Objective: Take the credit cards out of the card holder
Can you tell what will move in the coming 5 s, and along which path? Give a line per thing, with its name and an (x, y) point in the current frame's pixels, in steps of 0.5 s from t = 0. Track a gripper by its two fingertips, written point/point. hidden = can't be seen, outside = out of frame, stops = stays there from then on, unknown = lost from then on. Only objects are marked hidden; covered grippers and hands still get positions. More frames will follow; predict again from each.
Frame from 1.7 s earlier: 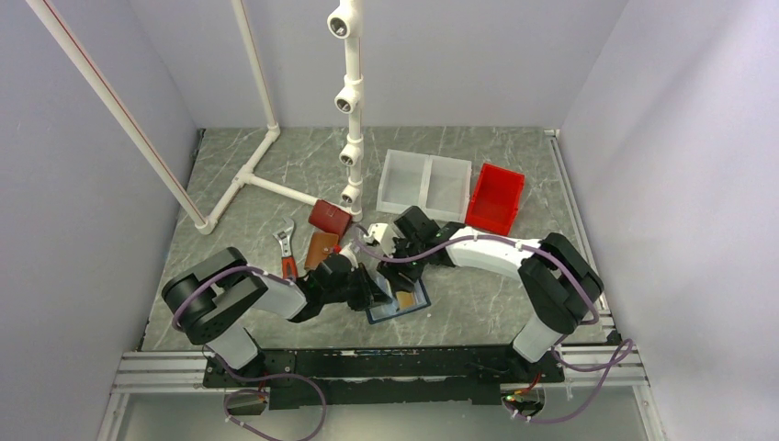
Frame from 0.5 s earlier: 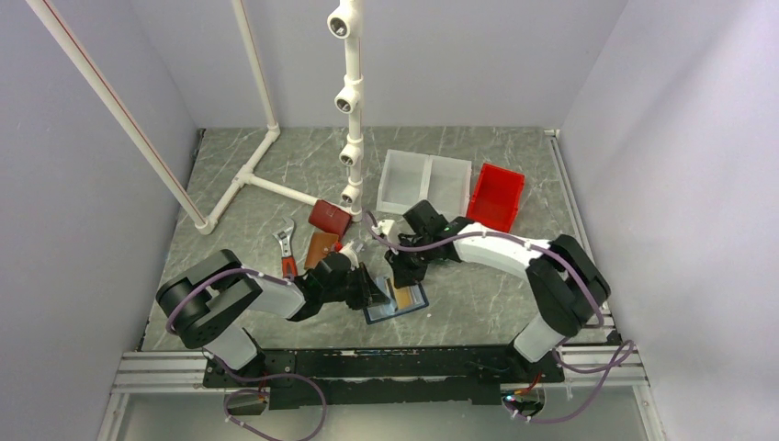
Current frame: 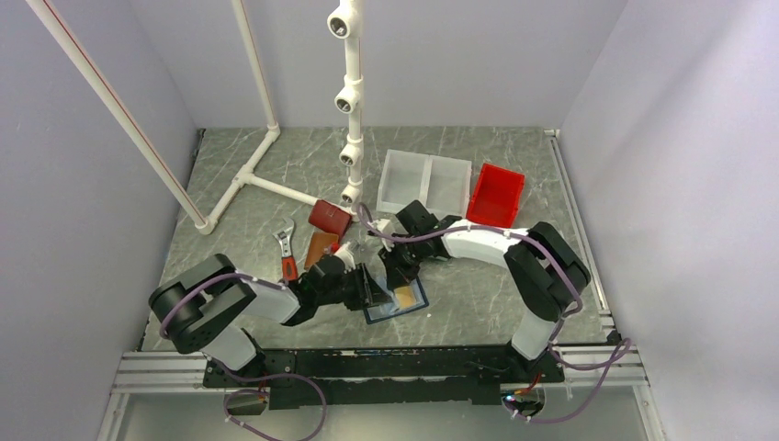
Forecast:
robot's left gripper: (384, 301)/(391, 298) (365, 296)/(375, 293) (361, 297)/(371, 294) (357, 295)/(368, 292) (361, 299)/(369, 296) (371, 302)/(374, 301) (370, 303)/(373, 302) (367, 301)/(371, 300) (370, 283)/(375, 282) (379, 289)/(383, 288) (385, 292)/(388, 291)
robot's right gripper: (389, 287)/(389, 286) (384, 294)/(385, 293) (382, 301)/(383, 300) (378, 312)/(379, 310) (380, 322)/(380, 319) (380, 319)/(381, 316) (385, 309)/(386, 306) (391, 290)/(392, 285) (388, 303)/(389, 301) stops

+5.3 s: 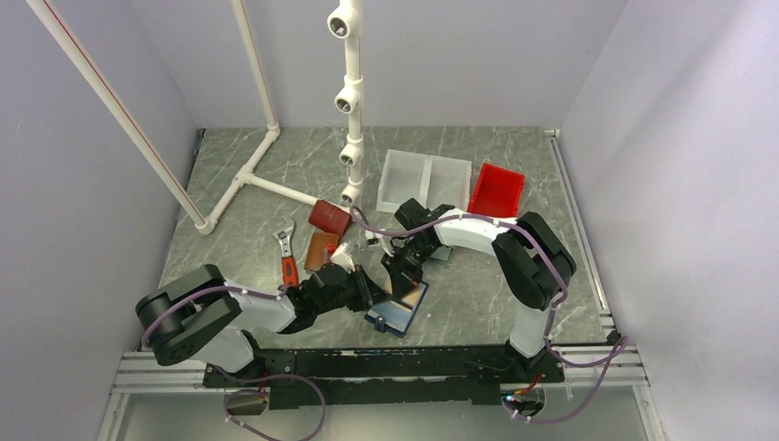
robot's left gripper: (389, 296)/(390, 296) (387, 306)/(390, 305) (389, 305)/(397, 300) (378, 293)/(387, 286) (380, 282)/(390, 276) stops
robot's right gripper: (394, 300)/(394, 300) (400, 281)/(400, 280) (403, 281)/(405, 278) (404, 283)/(405, 280) (402, 286)/(404, 283) (403, 277)/(406, 276) (402, 278)/(406, 277) (401, 281)/(405, 280) (404, 276)/(409, 274) (402, 283)/(406, 281) (400, 284)/(405, 282)

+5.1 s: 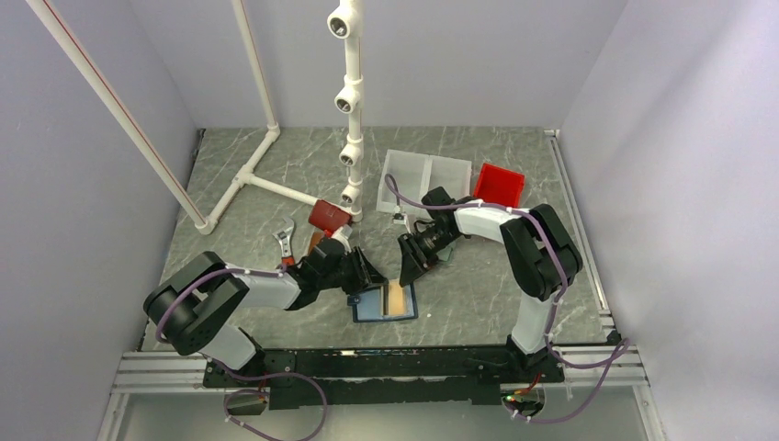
blue card holder: (383, 301) (383, 301) (383, 301) (383, 301) (384, 302) (384, 302) (377, 301) (386, 302) (403, 305) stops
robot's left gripper: (381, 284)/(387, 281) (380, 285)/(381, 285) (375, 284)/(383, 280) (376, 304)/(385, 299) (381, 304)/(389, 299) (384, 301)/(384, 301) (374, 302)/(374, 302) (377, 301)/(377, 301) (386, 301)/(386, 301) (383, 300)/(383, 300) (391, 301)/(391, 301)
robot's right gripper: (400, 285)/(405, 282) (401, 285)/(405, 282) (401, 286)/(404, 283) (400, 290)/(401, 288) (401, 295)/(402, 294) (402, 295)/(403, 294) (402, 297)/(406, 294) (406, 287)/(404, 268) (415, 299)/(408, 274) stops

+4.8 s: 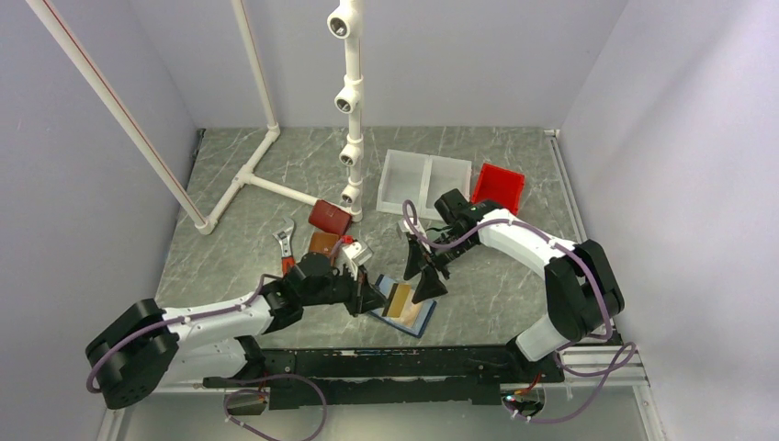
first gold credit card: (398, 300) (403, 294) (433, 253) hidden hidden hidden hidden (493, 201) stops
robot's left gripper: (389, 302)/(389, 302) (391, 296)/(393, 298) (338, 239)/(365, 253) (321, 253)/(349, 273) (317, 249)/(344, 269) (315, 248)/(342, 267) (322, 251)/(348, 272) (356, 277)/(379, 289) (393, 298)/(423, 319) (388, 298)/(419, 317) (382, 299)/(414, 316)
robot's right gripper: (413, 301)/(405, 280) (407, 287)/(407, 287) (456, 237)/(456, 237) (511, 193)/(511, 193) (504, 188)/(504, 188) (499, 198)/(501, 194) (488, 204)/(494, 194) (453, 258)/(463, 225) (451, 258)/(463, 230) (452, 255)/(465, 228) (455, 252)/(469, 225)

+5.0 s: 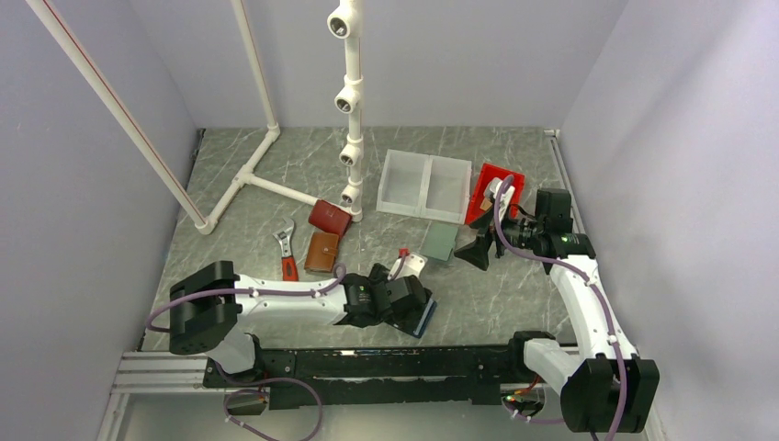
robot's left gripper: (382, 299)/(414, 316) (383, 296)/(415, 312) (382, 297)/(414, 312) (390, 295)/(420, 311) (396, 297)/(422, 309) (399, 302)/(421, 312) (396, 305)/(419, 314) stops
robot's right gripper: (455, 252)/(469, 225) (455, 251)/(469, 225) (455, 251)/(469, 225) (455, 252)/(469, 226) (455, 252)/(469, 226) (455, 252)/(469, 226) (450, 261)/(460, 236) (435, 284)/(440, 260) (431, 287)/(435, 266) (427, 289)/(430, 268) (424, 288)/(425, 269)

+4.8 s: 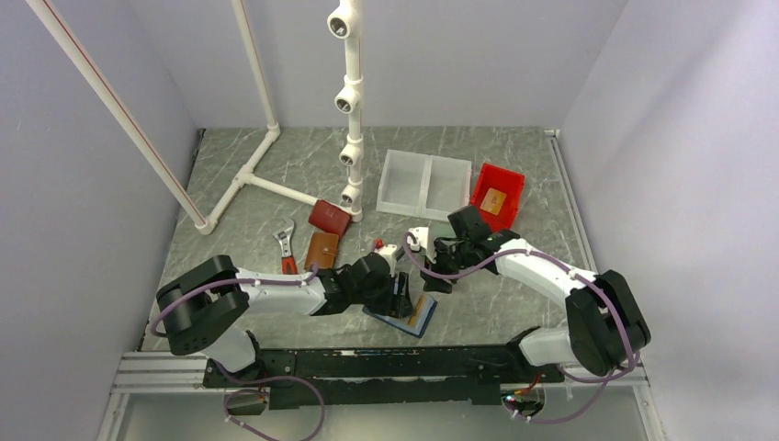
second gold credit card: (415, 309) (415, 309) (414, 308) (412, 306) (409, 304) (404, 301) (400, 299) (395, 299) (391, 299) (387, 298) (381, 299)
robot's left gripper: (395, 308)/(413, 312) (395, 308)/(413, 312) (395, 308)/(414, 312) (395, 307)/(415, 311) (394, 307)/(415, 311) (394, 306)/(409, 308) (390, 305)/(405, 307) (392, 305)/(410, 306) (391, 304)/(403, 304) (386, 298)/(397, 298) (388, 294)/(388, 294)
robot's right gripper: (424, 288)/(426, 269) (422, 290)/(423, 271) (422, 293)/(422, 273) (422, 295)/(423, 276) (418, 295)/(419, 277) (416, 295)/(417, 277) (415, 295)/(417, 278) (408, 289)/(411, 280) (399, 285)/(401, 282) stops

